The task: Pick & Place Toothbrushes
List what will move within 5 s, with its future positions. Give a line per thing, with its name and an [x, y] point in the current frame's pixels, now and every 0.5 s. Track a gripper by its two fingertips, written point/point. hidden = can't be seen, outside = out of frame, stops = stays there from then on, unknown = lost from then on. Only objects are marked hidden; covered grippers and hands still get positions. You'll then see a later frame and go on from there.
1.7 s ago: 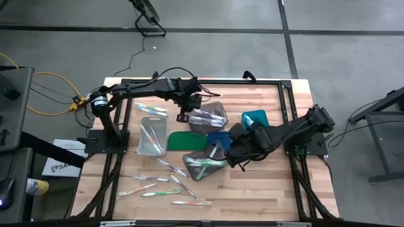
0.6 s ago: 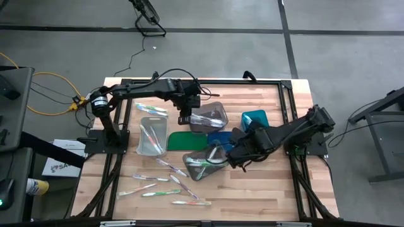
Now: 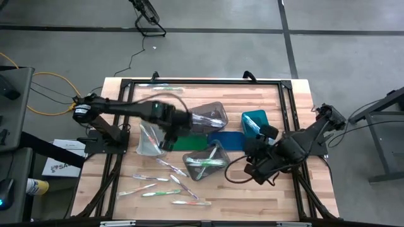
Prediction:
wrapped purple toothbrush: [171, 167] [171, 167] [171, 167] [171, 167] [171, 167] [171, 167] [171, 167] [176, 164] [184, 160] [194, 141] [204, 121]
robot's left gripper: [179, 133]/[178, 138] [178, 154]/[175, 159] [175, 157]/[169, 166] [171, 159]/[166, 168] [172, 162]/[168, 169] [170, 166]/[170, 167] [170, 167]/[170, 167] [170, 173]/[170, 173] [185, 163]/[185, 163] [199, 131]/[199, 131] [203, 114]/[203, 114]
robot's right gripper: [246, 150]/[249, 142] [249, 158]/[252, 150] [251, 162]/[254, 153] [251, 162]/[254, 153] [251, 161]/[253, 153] [251, 161]/[253, 153] [251, 162]/[254, 153] [251, 161]/[254, 153] [253, 157]/[256, 148] [251, 149]/[254, 140] [247, 139]/[251, 131]

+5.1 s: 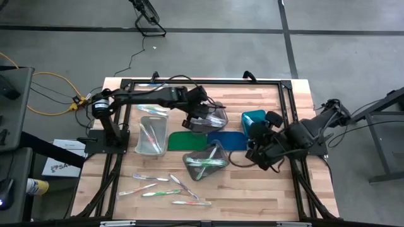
wrapped purple toothbrush: [151, 178] [151, 178] [151, 178] [151, 178] hidden hidden hidden hidden hidden hidden [186, 146]
robot's left gripper: [203, 113]/[203, 113] [204, 112]/[204, 112] [202, 112]/[200, 117] [195, 121]/[193, 126] [181, 144]/[179, 148] [168, 170]/[166, 179] [163, 176]/[162, 185] [163, 175]/[162, 183] [164, 179]/[164, 180] [165, 185]/[165, 186] [186, 163]/[186, 164]
robot's right gripper: [246, 136]/[251, 128] [244, 126]/[250, 119] [243, 122]/[249, 115] [244, 126]/[249, 119] [248, 143]/[252, 135] [253, 154]/[256, 145] [255, 158]/[258, 150] stops

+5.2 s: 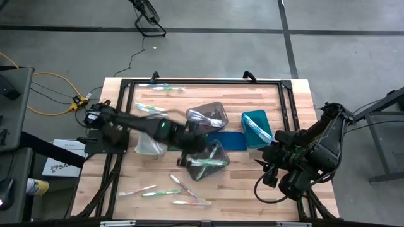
wrapped purple toothbrush: [186, 146] [204, 122] [205, 121] stops
robot's left gripper: [198, 146]/[198, 146] [213, 121]/[213, 121] [216, 122]/[216, 123] [215, 117]/[215, 119] [215, 117]/[214, 120] [213, 113]/[212, 121] [202, 127]/[202, 127] [184, 154]/[184, 155] [174, 177]/[174, 177] [176, 176]/[172, 181] [175, 175]/[171, 179]
robot's right gripper: [255, 159]/[258, 150] [252, 153]/[256, 145] [247, 141]/[252, 134] [244, 137]/[250, 131] [244, 139]/[250, 133] [249, 146]/[254, 139] [251, 149]/[255, 141] [254, 156]/[258, 148] [260, 165]/[262, 156] stops

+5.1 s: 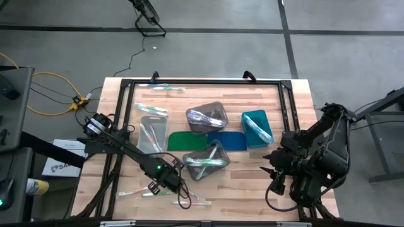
wrapped purple toothbrush: [184, 187] [186, 188] [188, 188] [197, 162] [209, 126] [209, 120] stops
wrapped orange toothbrush: [191, 203] [189, 206] [187, 210] stops
robot's left gripper: [174, 176]/[171, 179] [173, 176]/[172, 177] [172, 174]/[172, 174] [185, 158]/[185, 158] [193, 114]/[193, 114] [196, 109]/[196, 109] [195, 113]/[195, 113] [198, 108]/[196, 114] [194, 91]/[193, 98] [182, 77]/[180, 83] [176, 82]/[174, 88]
robot's right gripper: [261, 167]/[264, 158] [261, 166]/[263, 157] [261, 166]/[263, 157] [259, 164]/[262, 155] [256, 159]/[259, 150] [250, 147]/[254, 140] [247, 140]/[252, 133] [246, 134]/[251, 128] [245, 130]/[251, 125] stops

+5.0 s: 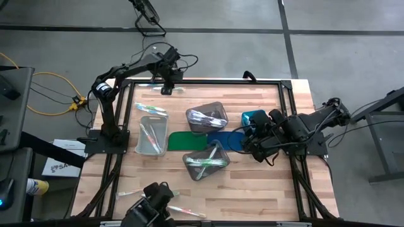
wrapped green toothbrush: [169, 89] [169, 89] [169, 89] [168, 89] [168, 87] [172, 80] [180, 74] [191, 73] [201, 68] [204, 69] [204, 71]
robot's left gripper: [176, 82]/[174, 88] [178, 84]/[177, 90] [178, 87]/[177, 93] [176, 89]/[176, 90] [175, 90]/[175, 90] [180, 80]/[180, 80] [187, 75]/[187, 75] [197, 70]/[197, 70] [206, 62]/[206, 62] [207, 65]/[207, 65] [207, 66]/[207, 66]
robot's right gripper: [244, 128]/[251, 123] [244, 127]/[251, 122] [244, 128]/[251, 122] [244, 127]/[251, 122] [244, 127]/[251, 122] [244, 121]/[250, 114] [229, 110]/[232, 103] [214, 98]/[215, 91] [203, 79]/[206, 72] [201, 73]/[204, 67] [201, 74]/[201, 72]

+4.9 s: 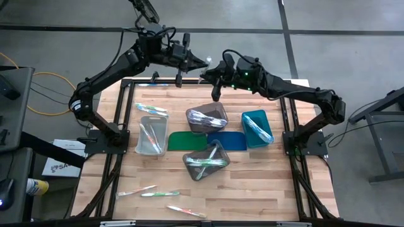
wrapped green toothbrush: [204, 71] [206, 71] [220, 78] [230, 110] [215, 138] [205, 150] [206, 156] [208, 159] [211, 160] [210, 162] [209, 162]
robot's left gripper: [207, 65]/[207, 65] [207, 64]/[206, 68] [206, 60]/[204, 70] [186, 78]/[186, 84] [177, 105]/[176, 111] [164, 116]/[163, 122] [160, 123]/[159, 129] stops
robot's right gripper: [201, 73]/[201, 72] [202, 76]/[203, 75] [216, 88]/[216, 86] [230, 119]/[230, 118] [220, 145]/[220, 144] [212, 156]/[212, 154] [216, 156]/[216, 154] [216, 156]/[216, 155] [219, 157]/[219, 155] [214, 159]/[214, 157] [215, 160]/[215, 157]

